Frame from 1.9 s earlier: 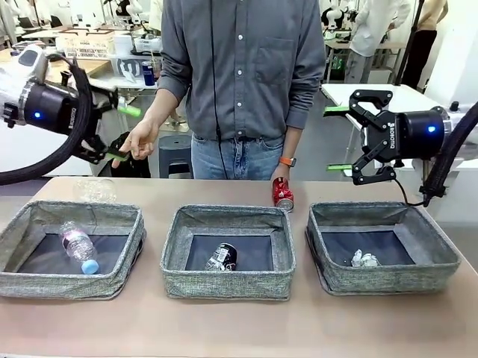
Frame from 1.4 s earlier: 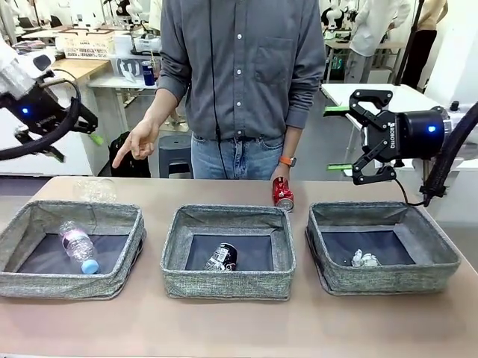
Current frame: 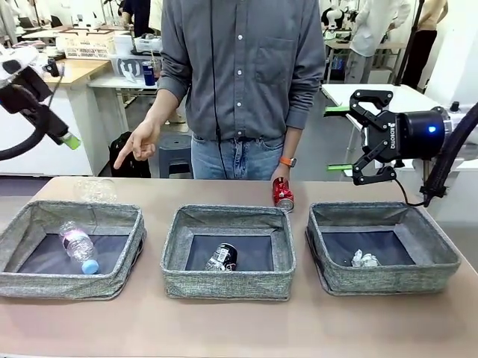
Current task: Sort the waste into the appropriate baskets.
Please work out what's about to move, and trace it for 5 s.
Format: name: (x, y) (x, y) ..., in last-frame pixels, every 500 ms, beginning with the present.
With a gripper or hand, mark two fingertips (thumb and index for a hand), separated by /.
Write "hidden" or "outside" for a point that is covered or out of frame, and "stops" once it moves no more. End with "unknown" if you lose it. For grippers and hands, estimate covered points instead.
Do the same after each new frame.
robot's left gripper: (74, 149)/(64, 144) (40, 174)/(57, 166) (50, 165)/(63, 149) (52, 174)/(64, 150) (67, 179)/(84, 156) (77, 188)/(96, 169) (80, 199)/(98, 181) (81, 207)/(100, 190) (87, 205)/(98, 194) (89, 201)/(96, 194) (87, 198)/(93, 191)

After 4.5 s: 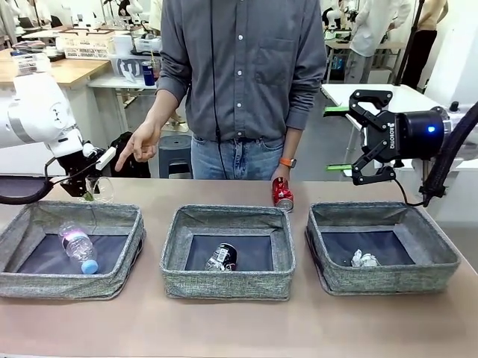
clear plastic cup: (93, 190) (90, 187) (46, 142) (45, 140) (78, 134) (132, 125) (187, 117) (188, 98) (188, 79) (197, 64) (216, 55)
hand on the left: (139, 158)/(116, 170) (143, 159)/(122, 170) (178, 177)/(171, 183) (177, 179)/(172, 185) (182, 180)/(177, 187) (190, 181)/(185, 188) (198, 181)/(193, 189) stops
hand on the right: (271, 183)/(276, 192) (268, 182)/(273, 191) (258, 181)/(262, 190) (255, 181)/(259, 190) (258, 181)/(262, 190) (265, 182)/(269, 191) (271, 183)/(276, 192) stops
robot's left gripper: (89, 201)/(96, 194) (87, 198)/(93, 191) (50, 157)/(56, 150) (48, 150)/(53, 144) (48, 151)/(53, 146) (111, 139)/(107, 134) (199, 125)/(187, 124) (219, 107)/(205, 105) (208, 109)/(192, 106) (212, 70)/(192, 66) (244, 56)/(222, 54)

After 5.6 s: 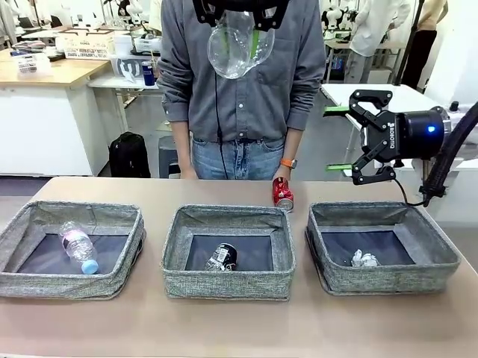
clear plastic cup: (240, 45) (240, 45) (240, 45) (240, 45) (240, 45) (240, 45) (204, 56) (113, 85) (55, 216) (46, 236) (65, 229)
hand on the left: (198, 181)/(193, 188) (198, 181)/(193, 188) (203, 175)/(200, 184) (202, 167)/(199, 178) (179, 167)/(166, 180) (155, 168)/(134, 181) (141, 169)/(114, 182) stops
robot's left gripper: (251, 60)/(230, 57) (252, 59)/(230, 57) (252, 59)/(230, 57) (252, 59)/(230, 57) (252, 59)/(230, 57) (252, 59)/(230, 57) (251, 56)/(230, 54) (143, 77)/(124, 75) (66, 217)/(47, 217) (63, 237)/(44, 238) (78, 228)/(61, 229)

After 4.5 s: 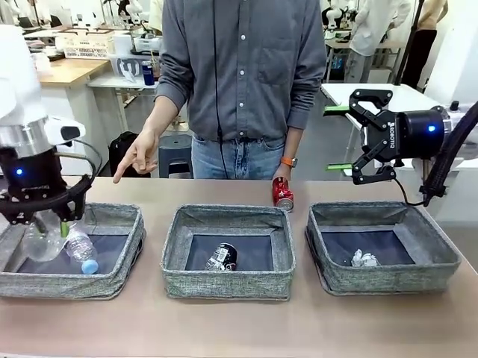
clear plastic cup: (46, 236) (65, 229) (71, 226) (97, 241) (107, 247) stops
hand on the left: (142, 169)/(115, 182) (142, 169)/(114, 182) (142, 171)/(115, 184) (142, 171)/(115, 185) (150, 173)/(127, 185) (163, 176)/(148, 186) (177, 179)/(168, 187) (183, 180)/(178, 187) (185, 180)/(180, 187) (195, 180)/(190, 188) (199, 181)/(193, 188)
hand on the right: (273, 183)/(277, 192) (273, 183)/(277, 192) (273, 183)/(277, 192) (273, 183)/(277, 192) (269, 182)/(274, 191) (263, 181)/(268, 190) (257, 180)/(262, 189) (257, 180)/(261, 189) (261, 180)/(265, 189) (266, 180)/(272, 188) (268, 158)/(281, 173)
robot's left gripper: (63, 237)/(44, 238) (78, 228)/(61, 229) (84, 225)/(68, 226) (94, 220)/(58, 221) (96, 216)/(54, 218) (95, 200)/(62, 206) (80, 105)/(71, 149) (87, 99)/(81, 146) stops

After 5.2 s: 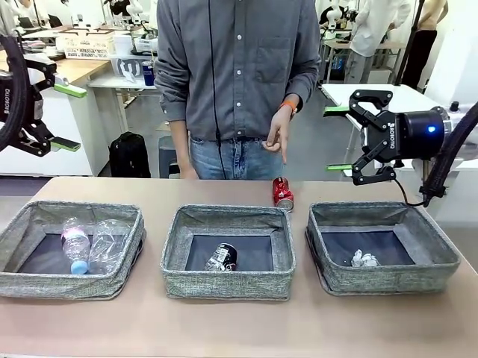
robot's right gripper: (325, 166)/(322, 114) (322, 177)/(314, 129) (291, 188)/(264, 157) (293, 188)/(265, 159) (294, 188)/(266, 160) (298, 191)/(268, 165) (308, 195)/(274, 180) (316, 184)/(285, 184) (301, 191)/(271, 189) (299, 196)/(270, 194) (300, 206)/(271, 203)

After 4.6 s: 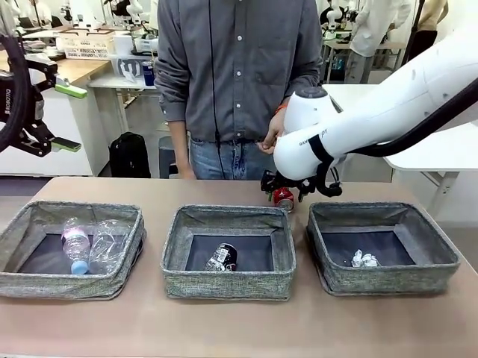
red soda can: (282, 195) (282, 195) (284, 196) (285, 196) (300, 173) (288, 161) (275, 149) (251, 118) (240, 72) (241, 29) (239, 22)
hand on the left: (196, 181)/(191, 188) (196, 181)/(191, 188) (197, 181)/(192, 188) (197, 181)/(192, 188) (196, 181)/(190, 188) (191, 180)/(185, 188) (185, 180)/(180, 187) (184, 180)/(179, 187) (196, 180)/(191, 188) stops
hand on the right: (264, 147)/(281, 166) (264, 147)/(280, 166) (264, 147)/(281, 166) (264, 147)/(281, 166) (255, 135)/(255, 148) (258, 152)/(260, 164) (261, 169)/(264, 179) (264, 180)/(268, 189) (270, 180)/(274, 189) stops
robot's right gripper: (299, 199)/(270, 197) (297, 207)/(274, 205) (286, 208)/(281, 207) (290, 208)/(278, 207) (308, 185)/(289, 184) (313, 163)/(287, 158) (298, 168)/(271, 159) (252, 126)/(220, 115) (253, 90)/(217, 84) (257, 49)/(219, 42) (255, 43)/(217, 35)

